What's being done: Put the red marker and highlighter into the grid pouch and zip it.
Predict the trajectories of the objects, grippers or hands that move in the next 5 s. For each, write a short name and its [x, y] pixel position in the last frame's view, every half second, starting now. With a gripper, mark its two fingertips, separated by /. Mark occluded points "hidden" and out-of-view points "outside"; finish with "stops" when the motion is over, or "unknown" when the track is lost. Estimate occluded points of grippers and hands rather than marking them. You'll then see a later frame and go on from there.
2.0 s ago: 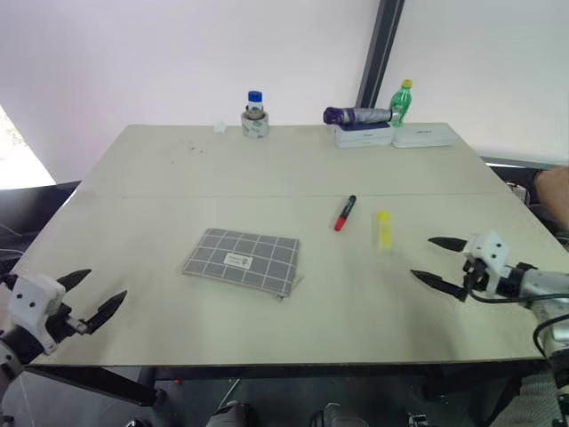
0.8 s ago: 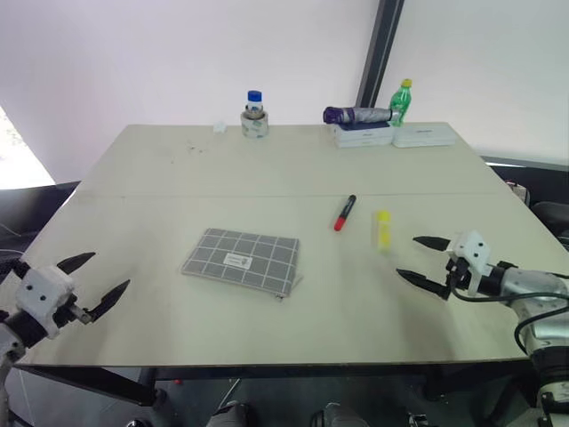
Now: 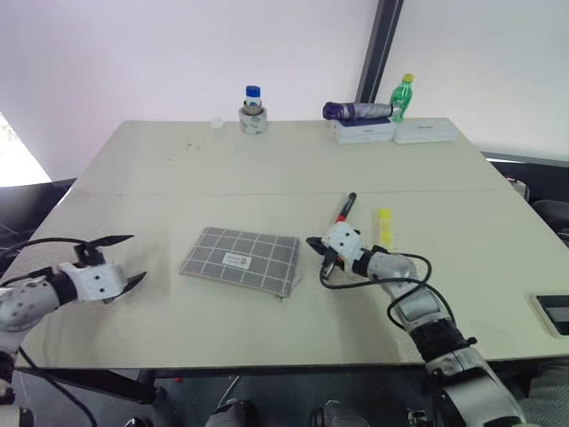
gray grid pouch: [242, 261] [242, 261] [250, 257] [238, 260] [238, 261] [237, 262] [237, 228] [244, 219] [253, 223] [260, 229] [269, 235]
left gripper: [134, 236]/[147, 271] [173, 230]/[181, 265] [194, 233]/[201, 270] [202, 247]/[199, 274] [204, 262]/[201, 280] [206, 277]/[203, 285] [199, 240]/[201, 246] [205, 231]/[208, 237] [217, 235]/[219, 240] [229, 239]/[231, 244] [238, 241]/[241, 247]
right gripper: [309, 238]/[306, 240] [297, 242]/[296, 246] [298, 240]/[297, 246] [299, 236]/[298, 241] [305, 234]/[303, 237] [311, 231]/[309, 233] [324, 206]/[314, 219] [293, 219]/[269, 238] [280, 227]/[263, 240] [265, 238]/[256, 246] [250, 251]/[248, 255]

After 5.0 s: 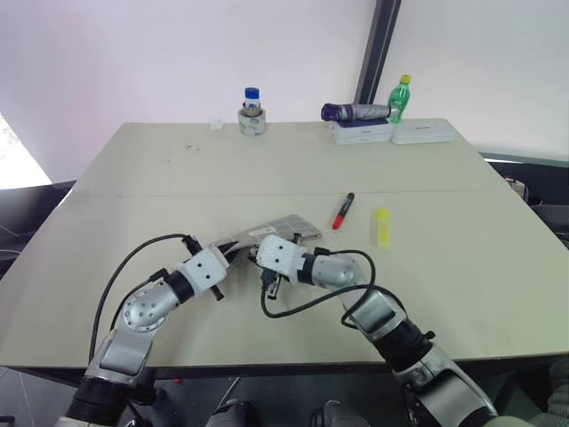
gray grid pouch: [269, 235] [272, 232] [274, 231] [271, 214] [266, 208] [255, 209] [249, 213] [248, 216] [251, 217] stops
left gripper: [238, 241]/[241, 247] [243, 236]/[245, 242] [243, 234]/[246, 240] [236, 226]/[239, 233] [230, 223]/[233, 230] [221, 223]/[224, 230] [217, 227]/[220, 233] [217, 228]/[220, 234] [221, 228]/[224, 234] stops
right gripper: [250, 251]/[248, 255] [233, 248]/[232, 253] [240, 251]/[236, 261] [267, 233]/[262, 262] [303, 208]/[290, 234] [331, 200]/[311, 219] [363, 194]/[346, 209] [397, 223]/[370, 233] [402, 240]/[369, 243] [393, 229]/[367, 233] [385, 225]/[368, 230]

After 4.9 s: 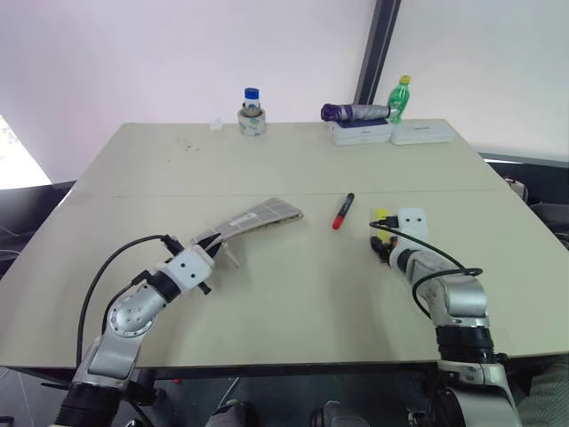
gray grid pouch: [252, 221] [257, 217] [258, 217] [259, 221] [259, 232] [267, 235] [267, 229] [246, 229] stops
yellow highlighter: [383, 229] [355, 180] [317, 218] [292, 237] [282, 244] [269, 242] hidden hidden hidden hidden hidden
left gripper: [221, 233]/[224, 239] [223, 229]/[226, 235] [222, 229]/[224, 235] [226, 233]/[227, 240] [235, 240]/[235, 248] [243, 242]/[243, 249] [233, 230]/[233, 238] [208, 230]/[210, 236] stops
right gripper: [389, 235]/[372, 238] [370, 187]/[356, 198] [334, 222]/[324, 236] [307, 238]/[300, 252] [287, 239]/[286, 253] [279, 234]/[279, 252] [277, 236]/[280, 285] [364, 228]/[330, 246] [358, 219]/[323, 232] [353, 211]/[317, 217] [343, 211]/[326, 214]

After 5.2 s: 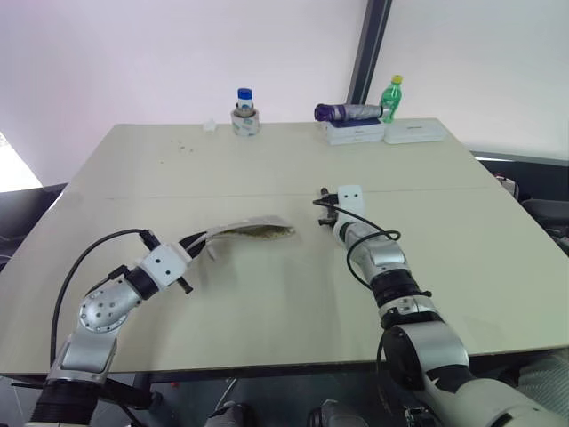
gray grid pouch: [244, 230] [251, 232] [254, 229] [264, 234] [270, 236] [274, 238] [278, 240] [278, 246] [281, 247] [277, 252] [269, 251]
red and black marker: [333, 207] [313, 207] [299, 245] [285, 240] [275, 238] [278, 238] [280, 238] hidden hidden hidden hidden
left gripper: [207, 231]/[209, 238] [213, 233]/[215, 239] [220, 230]/[221, 238] [234, 235]/[235, 242] [242, 237]/[242, 244] [243, 238]/[244, 245] [246, 242]/[246, 249] [253, 255]/[253, 262] [255, 254]/[255, 262] [247, 258]/[245, 266] [212, 252]/[221, 267]
right gripper: [339, 211]/[330, 213] [324, 209]/[318, 219] [312, 242]/[309, 254] [288, 235]/[288, 246] [274, 242]/[275, 258] [284, 267]/[281, 295] [287, 283]/[278, 318] [258, 262]/[239, 286] [254, 264]/[249, 270] [300, 267]/[296, 274] [336, 259]/[329, 272]

